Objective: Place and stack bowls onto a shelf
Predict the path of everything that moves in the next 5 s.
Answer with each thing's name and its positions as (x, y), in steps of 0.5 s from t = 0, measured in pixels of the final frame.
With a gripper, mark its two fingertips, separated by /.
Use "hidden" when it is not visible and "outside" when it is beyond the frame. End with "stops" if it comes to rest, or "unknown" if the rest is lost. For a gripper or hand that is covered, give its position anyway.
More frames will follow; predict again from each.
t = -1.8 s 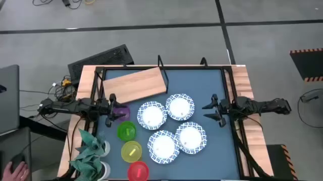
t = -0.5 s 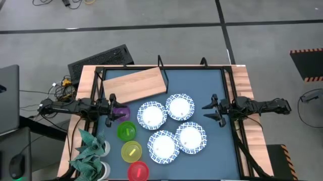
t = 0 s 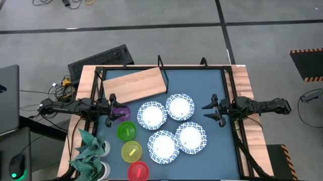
robot's left gripper: (127, 108)/(126, 115) (127, 108)/(126, 114) (122, 101)/(120, 106) (130, 106)/(131, 112) (131, 101)/(137, 104) (123, 111)/(129, 113) (122, 113)/(129, 115) (124, 114)/(130, 114) (126, 114)/(133, 114) (127, 115)/(132, 115) (130, 115)/(130, 115)

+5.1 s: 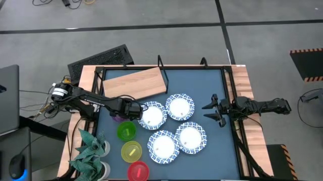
purple plastic bowl: (121, 113) (121, 114) (121, 115) (122, 110) (121, 103) (115, 86) stops
robot's left gripper: (130, 115)/(130, 115) (130, 116)/(130, 116) (131, 117)/(131, 117) (135, 115)/(135, 115) (131, 104)/(131, 104) (124, 87)/(124, 87) (121, 90)/(121, 90) (122, 89)/(122, 89) (123, 88)/(128, 91) (135, 91)/(140, 95) (145, 110)/(146, 117)

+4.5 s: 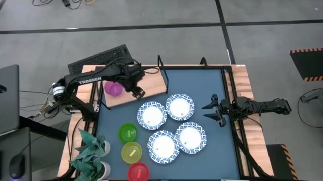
blue patterned paper bowl: (152, 115) (152, 115) (152, 115) (152, 115) (152, 114) (152, 113) (154, 114) (150, 97) (149, 89) (148, 81) (147, 76)
robot's left gripper: (135, 91)/(140, 95) (145, 110)/(146, 117) (148, 117)/(148, 124) (147, 122)/(147, 129) (147, 124)/(146, 130) (147, 125)/(146, 126) (149, 125)/(149, 125) (147, 108)/(147, 108) (147, 85)/(147, 85) (147, 85)/(147, 85) (144, 87)/(144, 87)

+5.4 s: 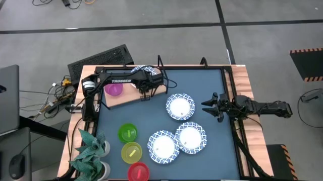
blue patterned paper bowl: (180, 107) (180, 107) (180, 107) (182, 106) (183, 105) (185, 105) (185, 104) (185, 102) (176, 102) (163, 90) (151, 74)
robot's left gripper: (144, 87)/(144, 88) (143, 83)/(144, 89) (161, 100)/(160, 106) (170, 112)/(168, 118) (175, 109)/(173, 114) (176, 109)/(174, 113) (175, 110)/(175, 111) (176, 108)/(176, 108) (167, 113)/(167, 113) (153, 104)/(153, 104) (148, 81)/(148, 81)

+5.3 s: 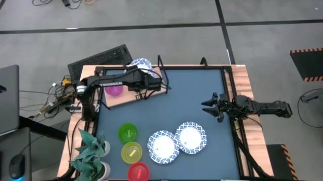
blue patterned paper bowl: (140, 70) (145, 74) (145, 73) (145, 74) (144, 74) (144, 74) (143, 76) stops
robot's left gripper: (136, 82)/(136, 82) (141, 84)/(141, 84) (140, 82)/(140, 82) (141, 82)/(141, 82) (138, 82)/(138, 82) (141, 82)/(141, 82) (140, 84)/(140, 84) (140, 84)/(140, 85) (141, 84)/(141, 90) (152, 91)/(153, 95) (153, 82)/(154, 83)

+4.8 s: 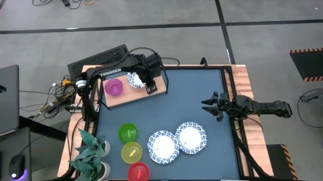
blue patterned paper bowl: (164, 147) (164, 147) (164, 147) (164, 147) (164, 147) (164, 147) (164, 147) (164, 147) (164, 147) (164, 147) (164, 139)
robot's left gripper: (153, 85)/(154, 87) (154, 82)/(154, 82) (151, 84)/(151, 84) (147, 84)/(147, 84) (150, 84)/(150, 84) (153, 86)/(153, 86) (153, 116)/(153, 117) (159, 124)/(159, 130) (159, 130)/(160, 137) (159, 132)/(159, 136) (159, 132)/(159, 132)

